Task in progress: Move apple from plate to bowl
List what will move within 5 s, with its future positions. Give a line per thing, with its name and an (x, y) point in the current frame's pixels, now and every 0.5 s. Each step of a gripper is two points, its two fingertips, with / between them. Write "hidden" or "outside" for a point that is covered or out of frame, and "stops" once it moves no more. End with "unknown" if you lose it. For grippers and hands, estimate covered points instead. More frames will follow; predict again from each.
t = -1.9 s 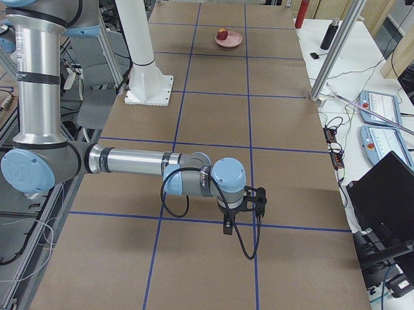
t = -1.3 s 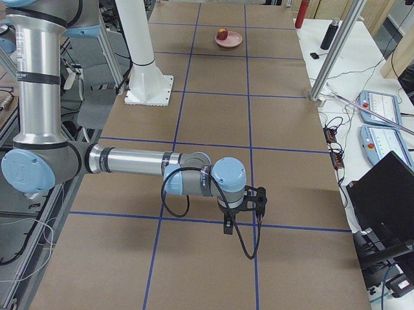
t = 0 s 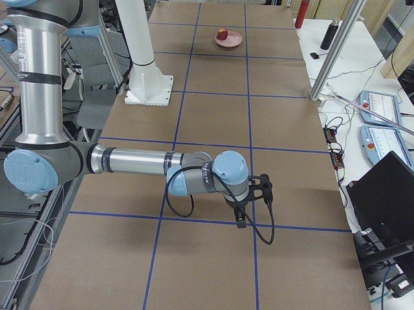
small pink bowl: hidden hidden hidden hidden (218, 180) (218, 180) (233, 157) (250, 130) (249, 104) (236, 91) (228, 87)
robot's right gripper: (238, 198)/(242, 222) (232, 191)/(235, 215) (230, 181)/(232, 201) (228, 176)/(230, 195) (222, 180)/(223, 196) (221, 184)/(221, 192) (227, 181)/(227, 182) (247, 142)/(247, 143) (246, 109)/(246, 109) (233, 95)/(233, 96) (226, 95)/(226, 95)

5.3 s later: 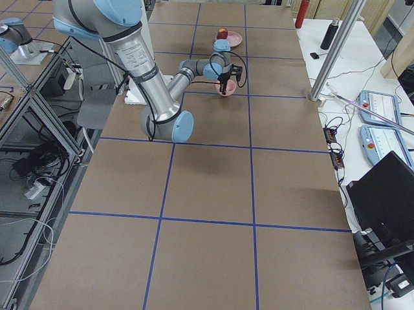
robot's left gripper: outside outside outside outside (238, 0)/(236, 5) (238, 3)/(236, 8) (233, 13)/(231, 18) (224, 23)/(222, 29) (223, 26)/(221, 32) (224, 28)/(222, 34) (224, 30)/(222, 36)
robot's right gripper: (225, 95)/(225, 95) (222, 95)/(222, 96) (227, 84)/(226, 94) (244, 83)/(243, 97) (249, 119)/(251, 135) (227, 175)/(232, 195) (211, 195)/(214, 217) (208, 197)/(211, 219) stops

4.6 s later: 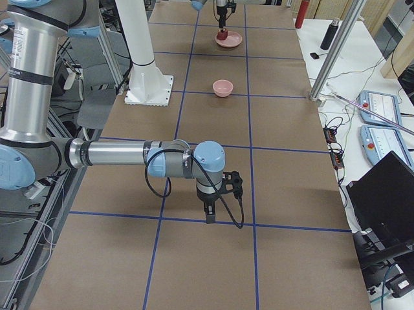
red and yellow apple: (222, 34) (222, 34) (222, 34) (222, 34) (222, 34) (222, 36) (224, 40) (225, 47) (226, 70) (225, 80) (222, 84)
robot's left gripper: (224, 28)/(222, 34) (224, 30)/(222, 37) (224, 31)/(222, 37) (225, 32)/(223, 39) (225, 33)/(223, 39) (225, 33)/(223, 38) (231, 32)/(230, 38) (227, 44)/(227, 51) (228, 67)/(229, 75) (228, 79)/(229, 86) (224, 82)/(225, 89)

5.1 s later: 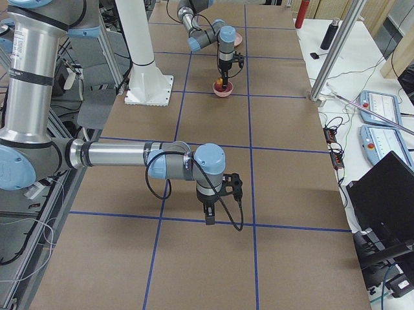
robot's left gripper: (224, 82)/(225, 90) (225, 84)/(226, 91) (226, 83)/(226, 91) (226, 80)/(227, 89) (227, 65)/(227, 73) (238, 36)/(236, 43) (239, 8)/(236, 15) outside outside stops
robot's right gripper: (207, 198)/(209, 221) (207, 198)/(209, 221) (207, 198)/(209, 221) (207, 200)/(209, 222) (205, 202)/(207, 225) stops

